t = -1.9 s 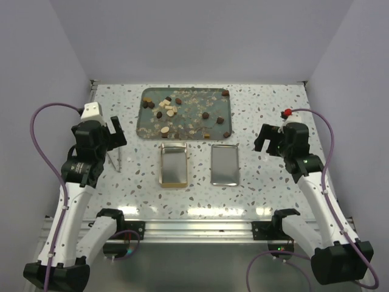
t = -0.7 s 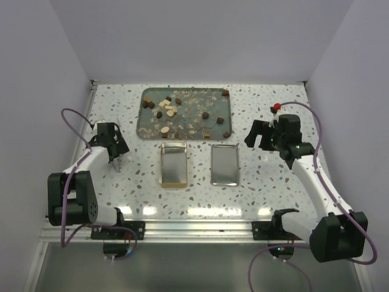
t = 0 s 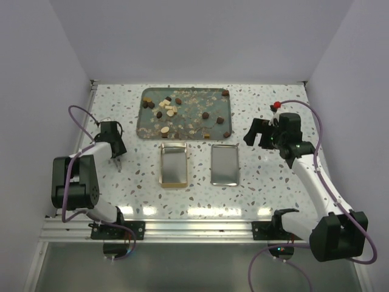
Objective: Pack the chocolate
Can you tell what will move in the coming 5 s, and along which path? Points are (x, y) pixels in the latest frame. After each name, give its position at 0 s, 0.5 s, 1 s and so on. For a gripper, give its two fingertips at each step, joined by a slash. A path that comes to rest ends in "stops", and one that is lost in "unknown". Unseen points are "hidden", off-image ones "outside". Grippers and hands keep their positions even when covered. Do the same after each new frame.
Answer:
metal tongs: (115, 144) (115, 139) (126, 126) (146, 135) (151, 139) (155, 141) (157, 141) (156, 137) (152, 139) (153, 153) (156, 160)
oval white chocolate: (165, 130) (165, 130) (165, 130) (165, 130) (165, 130) (165, 130) (165, 130) (165, 124) (164, 123) (167, 138) (172, 153)
robot's left gripper: (111, 155)/(120, 151) (111, 147)/(118, 145) (122, 133)/(130, 133) (141, 142)/(148, 143) (144, 147)/(151, 149) (149, 147)/(156, 149) (150, 147)/(157, 149) (149, 139)/(155, 140) (144, 144)/(150, 145) (146, 158)/(151, 160) (149, 167)/(156, 169)

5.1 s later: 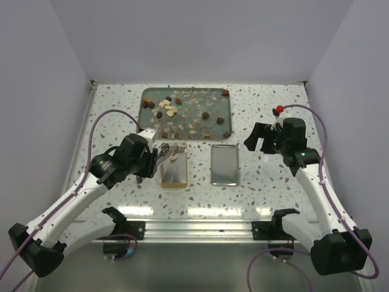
metal tongs: (156, 161) (160, 150) (170, 134) (170, 137) (170, 140) (170, 141) (169, 138) (164, 132) (162, 143) (160, 156) (158, 154)
small brown chocolate: (177, 136) (177, 136) (177, 136) (177, 136) (177, 136) (177, 136) hidden (174, 119) (178, 127) (176, 149) (175, 164)
robot's left gripper: (148, 167)/(156, 170) (153, 157)/(161, 159) (163, 138)/(172, 141) (161, 139)/(170, 141) (161, 145)/(170, 147) (162, 147)/(170, 149) (162, 141)/(167, 143) (158, 139)/(163, 140) (155, 148)/(161, 150) (153, 161)/(158, 163) (151, 163)/(158, 166)

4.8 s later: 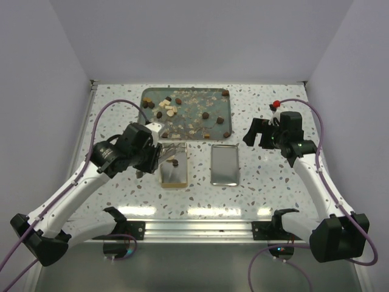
metal tongs: (159, 159) (156, 143) (152, 126) (154, 123) (153, 122) (155, 120) (157, 131) (158, 143) (159, 152) (161, 147) (166, 133)
small brown chocolate: (175, 163) (173, 166) (172, 170) stops
oval dark chocolate: (159, 114) (159, 114) (159, 114) hidden hidden hidden (170, 131) (172, 132) (176, 141) (180, 150) (184, 155)
robot's left gripper: (151, 163)/(158, 166) (150, 144)/(157, 146) (145, 132)/(152, 133) (147, 131)/(155, 132) (147, 126)/(154, 128) (150, 126)/(155, 127) (148, 129)/(153, 131) (151, 149)/(156, 151) (151, 159)/(156, 161) (149, 160)/(157, 163) (157, 135)/(165, 138)

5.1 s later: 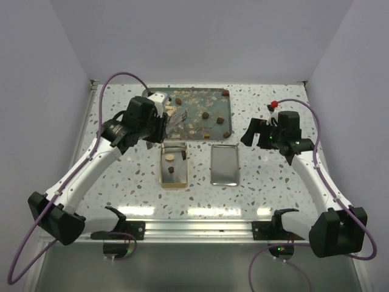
metal tongs: (167, 129) (161, 119) (163, 120) (164, 121) (164, 121) (163, 123) (168, 126) (170, 125) stops
rounded white chocolate: (170, 113) (170, 113) (170, 113) (171, 113) (172, 113) (177, 116) (177, 116) (177, 116) hidden hidden hidden
robot's left gripper: (158, 133)/(166, 135) (152, 126)/(161, 127) (157, 127)/(165, 128) (158, 127)/(165, 127) (159, 127)/(165, 128) (156, 130)/(161, 131) (159, 132)/(166, 133) (163, 130)/(170, 132) (163, 129)/(171, 131) (163, 127)/(171, 129) (166, 131)/(173, 134)
robot's right gripper: (242, 139)/(260, 141) (240, 135)/(258, 137) (236, 134)/(252, 138) (235, 132)/(252, 136) stops

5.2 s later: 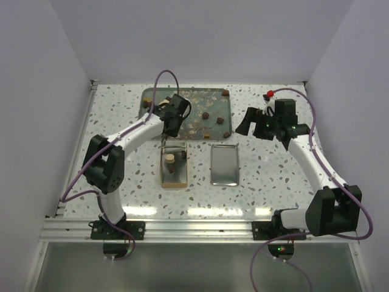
metal tongs: (172, 128) (171, 125) (168, 133) (165, 149) (160, 160) (162, 159) (165, 147) (165, 130) (164, 130) (163, 139) (163, 140)
rounded white chocolate: hidden hidden hidden (179, 131) (174, 146) (172, 156) (171, 163) stops
robot's left gripper: (166, 131)/(171, 133) (164, 127)/(169, 129) (160, 139)/(165, 141) (157, 153)/(162, 155) (152, 166)/(158, 169) (152, 166)/(159, 169) (156, 152)/(163, 155) (152, 136)/(159, 139) (155, 133)/(162, 136) (155, 142)/(163, 145) (156, 142)/(163, 144)

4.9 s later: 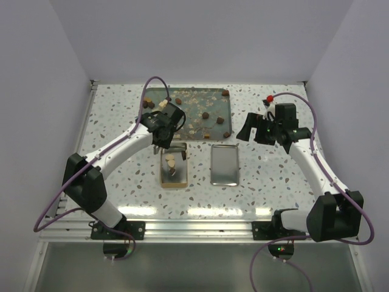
metal tongs: (163, 140) (162, 141) (162, 141) (162, 139) (163, 133) (164, 134) (166, 149) (164, 155) (164, 145) (172, 125) (178, 117)
square brown chocolate: hidden hidden hidden hidden hidden hidden (180, 143) (178, 160) (179, 164) stops
robot's left gripper: (156, 142)/(163, 144) (155, 143)/(162, 145) (155, 143)/(161, 146) (154, 144)/(159, 146) (155, 138)/(160, 141) (155, 137)/(160, 140) (157, 152)/(162, 155) (155, 159)/(162, 163) (155, 146)/(163, 150) (161, 130)/(168, 133) (166, 121)/(173, 123)

